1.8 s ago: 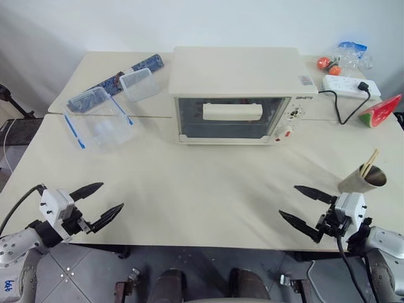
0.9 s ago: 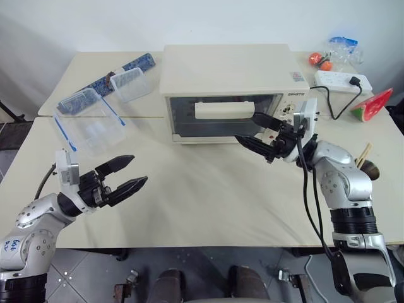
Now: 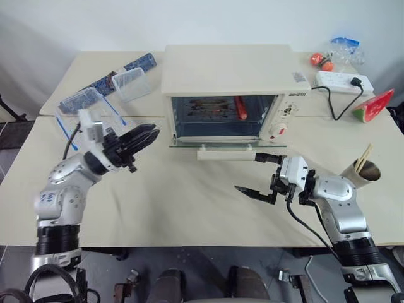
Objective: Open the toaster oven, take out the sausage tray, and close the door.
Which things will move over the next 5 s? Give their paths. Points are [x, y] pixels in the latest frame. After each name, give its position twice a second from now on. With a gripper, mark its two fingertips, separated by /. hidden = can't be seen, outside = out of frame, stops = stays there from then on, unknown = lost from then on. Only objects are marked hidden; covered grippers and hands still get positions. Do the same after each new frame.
glass toaster oven door with white handle: [222, 145] [222, 155] [219, 161] [217, 164] [214, 165] [214, 165] [214, 165] [214, 165] [217, 165] stops
metal baking tray: [219, 109] [222, 109] [219, 109] [216, 109] [213, 109] [212, 108] [212, 108] [212, 116] [218, 133] [227, 148] [226, 152]
red sausage: [241, 107] [244, 107] [241, 107] [237, 106] [234, 106] [234, 105] [235, 106] [236, 115] [243, 131] [252, 145] [251, 146]
left gripper: [155, 124]/[160, 130] [194, 141]/[195, 143] [190, 157]/[191, 159] [157, 161]/[166, 170] [133, 157]/[149, 171] [131, 153]/[150, 169] [134, 151]/[151, 167] [136, 150]/[153, 165] [136, 150]/[152, 164] [150, 157]/[160, 167] [173, 156]/[173, 164]
right gripper: [245, 156]/[234, 186] [254, 166]/[247, 196] [265, 142]/[250, 171] [241, 116]/[228, 146] [215, 104]/[212, 132] [211, 107]/[212, 126] [212, 114]/[213, 122] [213, 125]/[214, 130] [220, 145]/[222, 148] [230, 160]/[232, 164] [229, 164]/[231, 168]

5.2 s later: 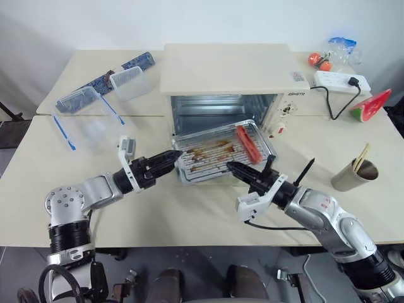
glass toaster oven door with white handle: [218, 164] [220, 164] [220, 164] [220, 164] [220, 164] [219, 162] [222, 151] [228, 133] [230, 118] [237, 119] [242, 120]
metal baking tray: [223, 151] [211, 158] [203, 166] [162, 172] [117, 182] [90, 182] [104, 176] [142, 176] [190, 178] [223, 184] [229, 189]
red sausage: [249, 144] [236, 148] [232, 154] [201, 150] [148, 155] [97, 173] [95, 189] [132, 184] [179, 182] [237, 193] [251, 202]
left gripper: [183, 151]/[178, 161] [188, 151]/[186, 155] [181, 163]/[179, 167] [140, 172]/[139, 176] [97, 189]/[98, 193] [72, 196]/[74, 199] [85, 188]/[87, 191] [122, 180]/[122, 183] [169, 173]/[167, 177] [203, 175]/[201, 177] [212, 177]/[210, 179]
right gripper: [227, 163]/[229, 167] [217, 165]/[218, 172] [220, 164]/[218, 186] [251, 172]/[246, 196] [272, 176]/[270, 185] [265, 177]/[266, 180] [267, 172]/[268, 175] [282, 181]/[282, 184] [295, 199]/[294, 202] [307, 198]/[293, 232] [307, 196]/[290, 229]

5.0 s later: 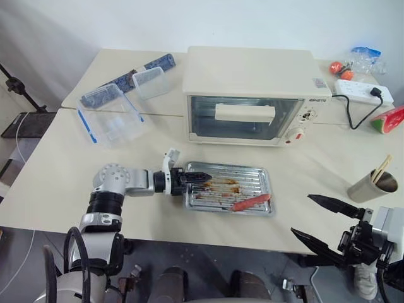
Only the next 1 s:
glass toaster oven door with white handle: [242, 120] [235, 119] [229, 119]
metal baking tray: [229, 189] [225, 189] [221, 190]
red sausage: [251, 202] [247, 202] [243, 203]
left gripper: [212, 177]/[210, 179] [164, 175]/[168, 189] [116, 173]/[125, 198]
right gripper: [307, 196]/[290, 229] [307, 192]/[294, 225] [307, 188]/[297, 222]

